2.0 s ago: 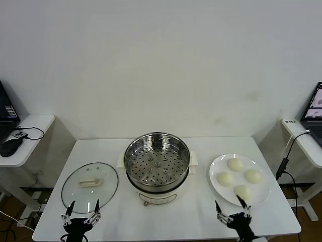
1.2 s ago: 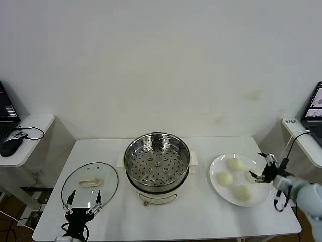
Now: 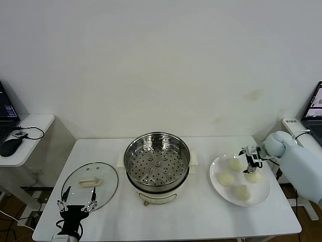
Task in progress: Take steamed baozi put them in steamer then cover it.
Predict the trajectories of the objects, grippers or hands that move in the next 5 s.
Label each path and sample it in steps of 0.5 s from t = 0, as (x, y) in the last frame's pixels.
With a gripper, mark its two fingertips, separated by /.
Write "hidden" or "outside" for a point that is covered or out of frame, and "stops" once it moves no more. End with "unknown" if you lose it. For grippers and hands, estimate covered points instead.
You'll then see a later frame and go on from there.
white baozi: (235, 164) (235, 164) (235, 163) (234, 147) (204, 123) (167, 132) (154, 143) (154, 147) stops
left gripper: (70, 186)/(95, 187) (69, 186)/(94, 186) (68, 185)/(93, 185) (69, 184)/(94, 184) (69, 183)/(94, 182) (66, 181)/(91, 179) (65, 181)/(89, 178) (65, 180)/(90, 177) (64, 178)/(90, 176) (65, 175)/(90, 174) (65, 175)/(90, 174)
right gripper: (243, 172)/(238, 155) (239, 171)/(235, 157) (238, 169)/(235, 157) (238, 153)/(234, 140) (208, 129)/(202, 114) (174, 136)/(164, 125) (164, 144)/(149, 135) (164, 147)/(148, 137) (172, 145)/(154, 131) (197, 146)/(186, 128) (224, 169)/(215, 150)

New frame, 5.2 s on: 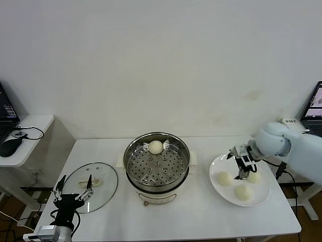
white baozi: (225, 178) (225, 178) (225, 178) (226, 175) (220, 160) (200, 133) (167, 143) (140, 158) (139, 161) stops
left gripper: (65, 175)/(91, 174) (63, 177)/(88, 176) (61, 178)/(86, 176) (61, 177)/(87, 176) (62, 176)/(88, 175) (62, 173)/(88, 172) (60, 173)/(86, 171) (58, 171)/(84, 170) (58, 171)/(84, 170) (58, 169)/(85, 168) (63, 173)/(89, 172)
right gripper: (234, 178)/(227, 158) (234, 184)/(227, 165) (231, 187)/(225, 170) (229, 183)/(225, 168) (222, 167)/(219, 153) (201, 141)/(198, 126) (170, 152)/(165, 136) (144, 166)/(135, 152) (144, 168)/(132, 155) (166, 153)/(157, 134) (221, 165)/(212, 145)

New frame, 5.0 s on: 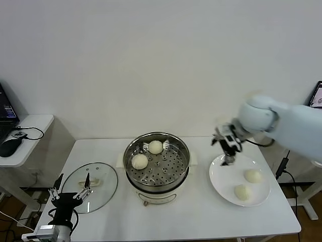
white baozi: (242, 192) (242, 192) (242, 192) (242, 192) (243, 192) (244, 188) (234, 167) (213, 143) (176, 150) (160, 160) (159, 172)
left gripper: (63, 173)/(89, 172) (62, 175)/(87, 174) (61, 177)/(86, 176) (60, 178)/(86, 177) (59, 178)/(85, 176) (59, 177)/(85, 176) (59, 176)/(85, 175) (58, 174)/(85, 173) (54, 174)/(81, 173) stops
right gripper: (221, 165)/(212, 145) (232, 178)/(223, 158) (243, 191)/(235, 171) (251, 202)/(244, 183) (248, 201)/(244, 185) (247, 195)/(244, 181) (238, 174)/(235, 159) (218, 149)/(215, 134) (182, 155)/(175, 141) (168, 164)/(156, 151) (168, 174)/(153, 164)

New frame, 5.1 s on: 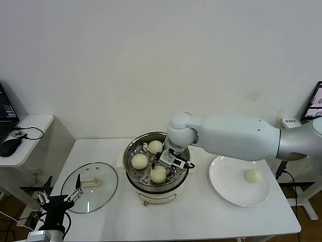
white baozi: (253, 176) (253, 176) (253, 176) (253, 176) (253, 176) (253, 176) (253, 176) (252, 174) (252, 166) (235, 144) (193, 136)
left gripper: (52, 176)/(79, 173) (51, 174)/(78, 171) (54, 171)/(81, 169) (56, 170)/(83, 170) (54, 173)/(82, 172) (53, 174)/(81, 173) (54, 174)/(81, 173) (53, 175)/(80, 174) (54, 175)/(81, 174) (54, 172)/(81, 172) (54, 171)/(81, 170)
right gripper: (168, 176)/(152, 167) (173, 164)/(155, 151) (205, 157)/(193, 140) (240, 164)/(234, 144) (258, 178)/(253, 158) (257, 183)/(252, 165) (254, 184)/(250, 167) (253, 180)/(251, 167) (253, 172)/(251, 159) (235, 151)/(234, 137) (194, 144)/(192, 128)

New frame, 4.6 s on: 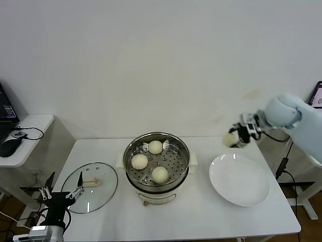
white baozi: (230, 140) (184, 135) (171, 148) (171, 153) (171, 156) stops
left gripper: (54, 172)/(81, 171) (53, 171)/(81, 169) (52, 171)/(80, 170) (52, 171)/(80, 170) (52, 171)/(79, 170) (53, 173)/(79, 172) (47, 172)/(71, 177) (62, 177)/(73, 188) (77, 180)/(81, 192) (81, 174)/(84, 188) (85, 167)/(87, 184)
right gripper: (230, 147)/(229, 132) (185, 143)/(183, 128) (174, 155)/(170, 140) (175, 160)/(169, 145) (173, 159)/(167, 143) (179, 153)/(178, 131) (196, 136)/(211, 120) (244, 141)/(269, 132) (270, 150)/(298, 146) (272, 155)/(301, 152) (274, 160)/(304, 158)

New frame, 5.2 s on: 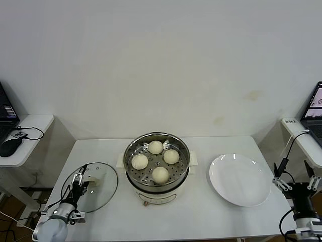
glass lid with cream handle: (90, 188) (87, 186) (90, 179) (97, 169) (103, 158) (121, 155) (141, 154) (154, 154) (157, 158) stops
left gripper: (87, 164)/(89, 183) (87, 166)/(88, 178) (91, 160)/(91, 170) (96, 149)/(96, 160) (102, 138)/(102, 150) (120, 134)/(120, 146) (140, 133)/(139, 146) (153, 133)/(152, 146) (156, 137)/(155, 149) stops
right gripper: (275, 162)/(305, 160) (268, 164)/(296, 161) (260, 166)/(288, 163) (253, 168)/(279, 165) (245, 170)/(271, 167) (239, 172)/(263, 170) (234, 175)/(258, 172) (231, 177)/(254, 174) (229, 178)/(252, 174) (229, 178)/(252, 175) (227, 178)/(250, 175)

